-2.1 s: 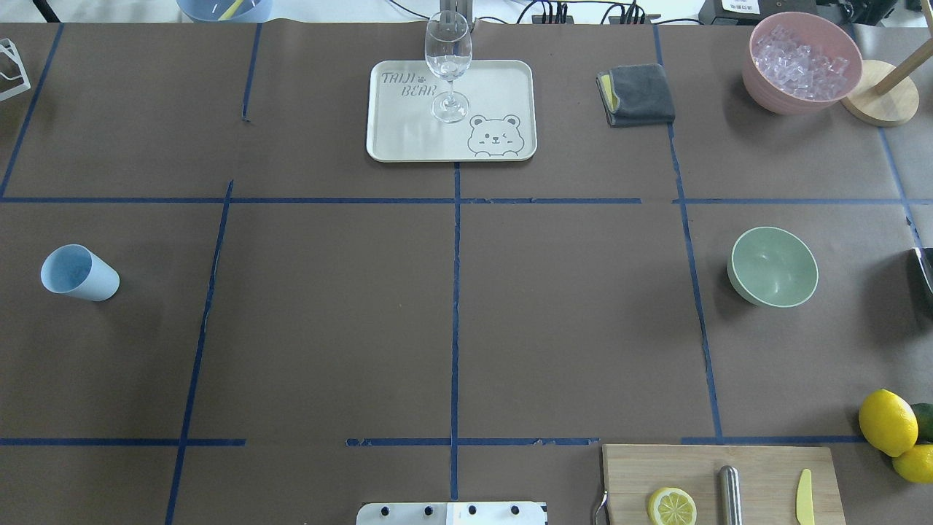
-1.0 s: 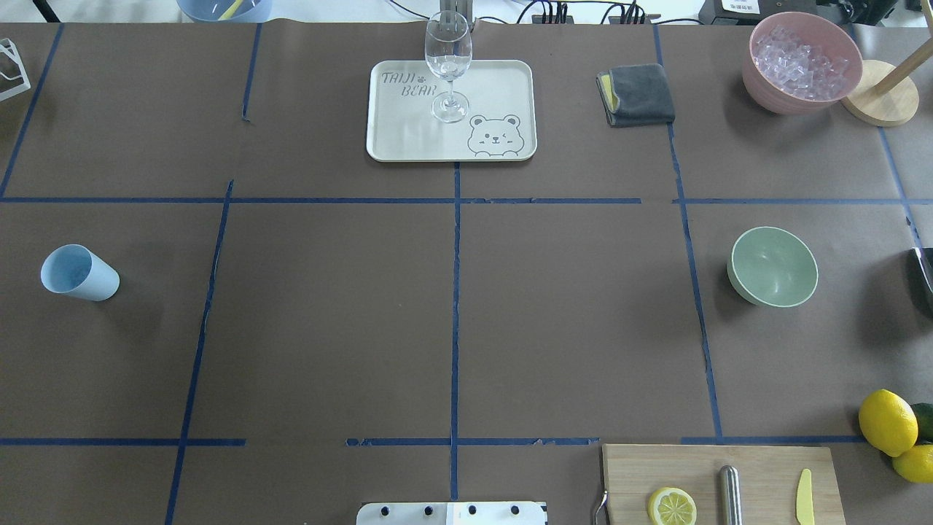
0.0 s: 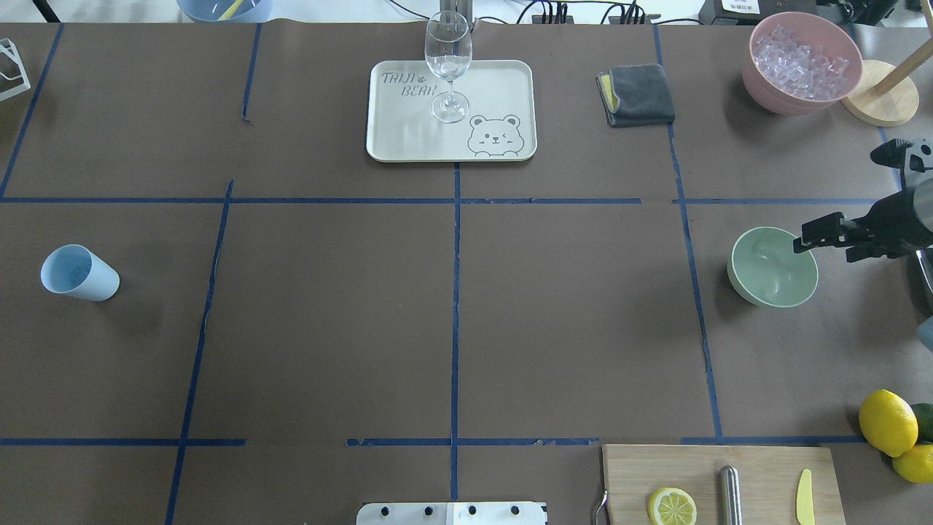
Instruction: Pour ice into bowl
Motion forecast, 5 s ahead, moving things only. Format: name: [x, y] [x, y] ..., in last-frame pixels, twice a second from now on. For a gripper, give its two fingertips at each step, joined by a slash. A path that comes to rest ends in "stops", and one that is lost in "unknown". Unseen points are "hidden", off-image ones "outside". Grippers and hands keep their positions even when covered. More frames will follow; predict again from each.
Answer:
green bowl: [773, 267] [773, 267] [773, 267] [769, 260] [731, 233] [663, 210] [556, 235] [458, 252] [374, 255] [323, 268] [314, 270]
robot's left gripper: outside outside outside outside outside/[45, 294] [8, 327]/[70, 318] [22, 328]/[81, 319] [41, 325]/[98, 317] [57, 325]/[113, 317] stops
robot's right gripper: [797, 246]/[846, 254] [780, 267]/[827, 276] [785, 273]/[811, 278] [792, 271]/[794, 271] [777, 242]/[779, 243] [690, 226]/[692, 227] [569, 259]/[572, 260] [476, 278]/[479, 279] [402, 268]/[404, 270] [367, 285]/[369, 286] [353, 281]/[359, 284]

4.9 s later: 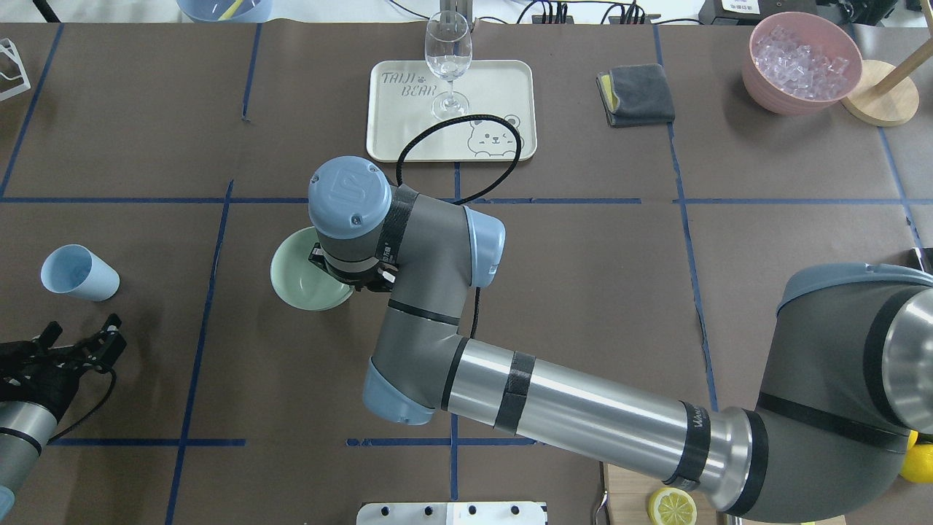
light blue cup: [80, 273] [80, 273] [79, 271] [77, 268] [76, 267] [74, 262] [75, 249] [81, 212] [121, 190] [166, 182] [217, 190]
clear ice cubes: hidden hidden hidden hidden hidden hidden hidden hidden [144, 193] [166, 189] [217, 193]
robot's left gripper: [59, 325]/[115, 318] [50, 316]/[107, 309] [53, 299]/[109, 290] [52, 287]/[108, 277] [61, 276]/[116, 265] [58, 265]/[113, 255] [67, 251]/[109, 245] [70, 206]/[115, 207] [102, 183]/[149, 191] [156, 169]/[204, 183] [205, 179]/[250, 197]
robot's right gripper: [355, 283]/[358, 284] [335, 271]/[373, 285] [321, 266]/[375, 286] [326, 264]/[381, 284] [356, 255]/[411, 275] [376, 248]/[431, 268] [422, 236]/[478, 257] [458, 231]/[513, 251] [478, 235]/[533, 255] [495, 242]/[549, 261] [505, 246]/[560, 265]

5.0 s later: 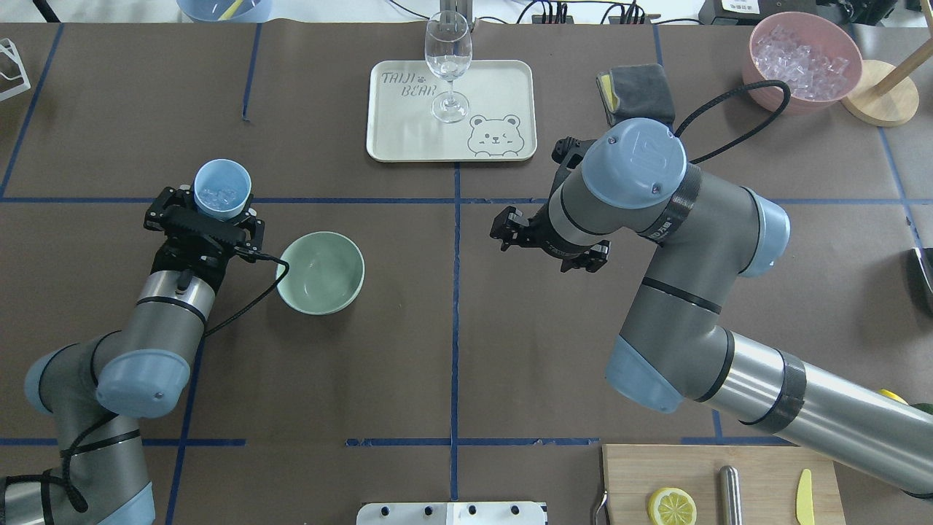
light blue cup: [222, 191] [248, 221] [244, 226] [237, 228] [230, 229] [229, 227] [229, 226] [226, 224] [228, 227] [252, 251] [261, 260]
clear ice cubes: [222, 194] [249, 224] [261, 234] [272, 241] [284, 250] [317, 270] [328, 278] stops
robot's left gripper: [207, 180]/[251, 198] [223, 198]/[259, 221] [230, 203]/[255, 229] [230, 198]/[242, 224] [228, 193]/[230, 217] [229, 191]/[229, 215] [229, 191]/[230, 214] [220, 187]/[231, 211] [213, 195]/[237, 219] [225, 215]/[261, 239] [237, 233]/[282, 254]

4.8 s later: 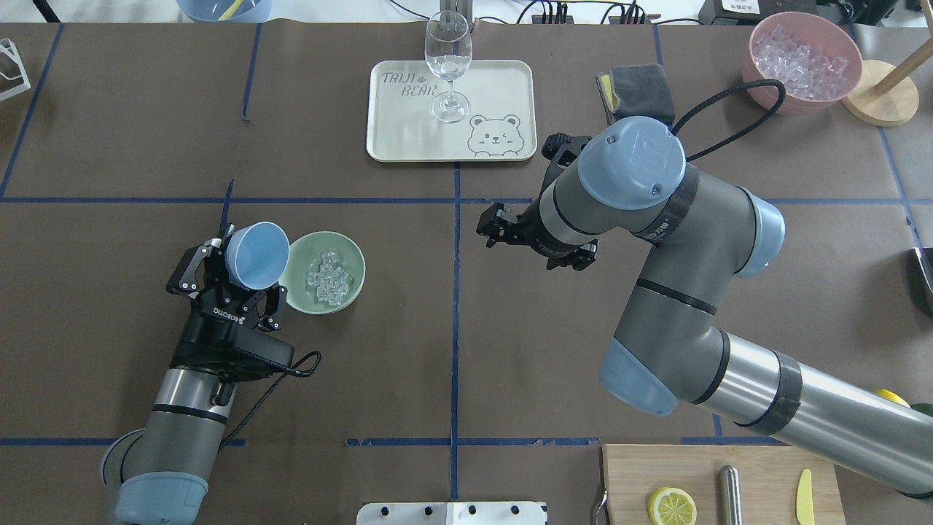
light blue cup: [255, 255] [268, 266] [274, 268] [268, 270] [211, 271] [141, 267] [62, 254] [58, 261] [62, 265] [70, 267] [81, 268]
robot's left gripper: [231, 223]/[272, 246] [249, 240]/[297, 259] [270, 247]/[318, 260] [264, 250]/[311, 261] [211, 253]/[258, 265] [115, 246]/[164, 258] [54, 238]/[105, 249] [56, 251]/[102, 258] [60, 260]/[103, 265] [69, 259]/[112, 263] [80, 260]/[122, 264]
robot's right gripper: [491, 242]/[546, 262] [490, 243]/[545, 263] [488, 242]/[543, 262] [487, 243]/[542, 263] [486, 243]/[542, 263] [484, 243]/[540, 263] [481, 243]/[537, 263] [469, 251]/[525, 271] [428, 266]/[484, 287] [384, 271]/[439, 293] [369, 275]/[424, 297]

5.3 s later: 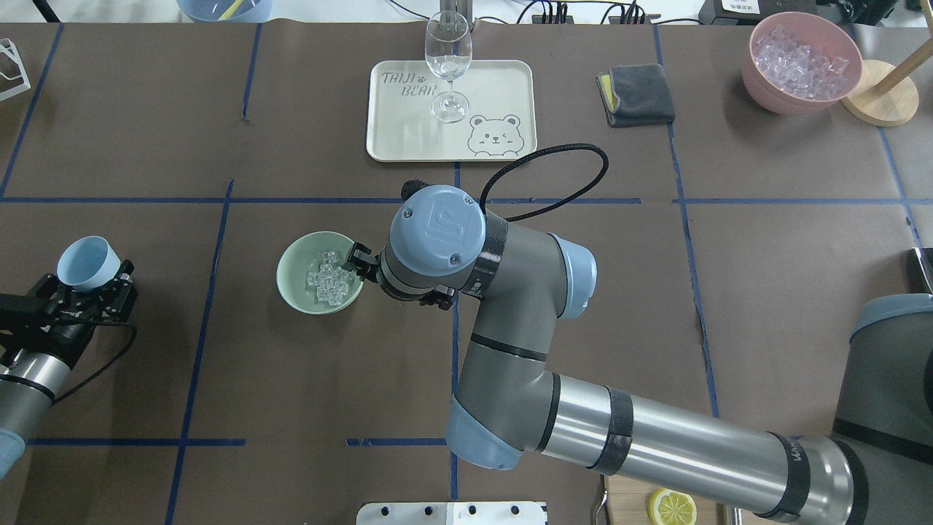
green bowl: [319, 273] [319, 273] [319, 273] [319, 273] [319, 273] [319, 273] [319, 273] [319, 273] [352, 259] [399, 240] [445, 220]
clear ice cubes: [329, 279] [329, 279] [329, 279] [329, 279] [329, 279] [329, 279] [329, 279] [328, 280] [358, 268] [399, 251] [441, 235]
robot's left gripper: [88, 259]/[129, 263] [79, 256]/[127, 263] [73, 249]/[129, 259] [64, 239]/[121, 250] [57, 228]/[115, 240] [49, 219]/[107, 232] [35, 206]/[94, 221] [12, 184]/[73, 201] outside/[18, 173] outside outside
robot's right gripper: [365, 276]/[420, 298] [357, 276]/[412, 298] [346, 278]/[400, 299] [343, 276]/[396, 296] [339, 272]/[391, 292] [334, 272]/[385, 291] [339, 271]/[385, 288] [350, 278]/[372, 286] [347, 276]/[349, 277] [363, 249]/[366, 250] [483, 234]/[486, 235]

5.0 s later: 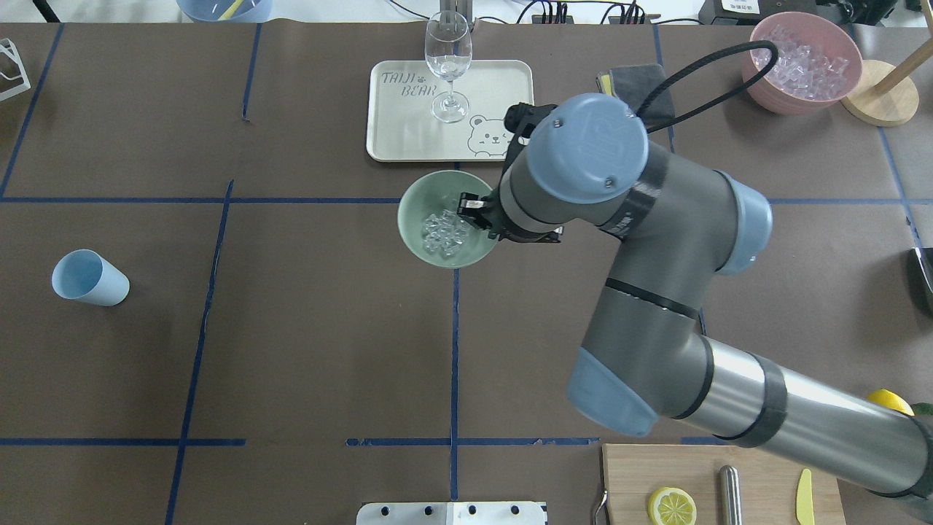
green bowl: [449, 219] [549, 226] [648, 234] [731, 253] [769, 258] [796, 266] [812, 273] stops
clear ice cubes: [445, 233] [540, 239] [636, 244] [712, 261] [749, 265] [777, 272] [793, 277] stops
robot's right gripper: [494, 232]/[497, 233] [603, 223]/[606, 223] [688, 238]/[691, 238] [766, 254]/[769, 253] [809, 258]/[811, 258] [837, 268]/[840, 268] [844, 269]/[890, 272] [902, 255]/outside outside outside outside

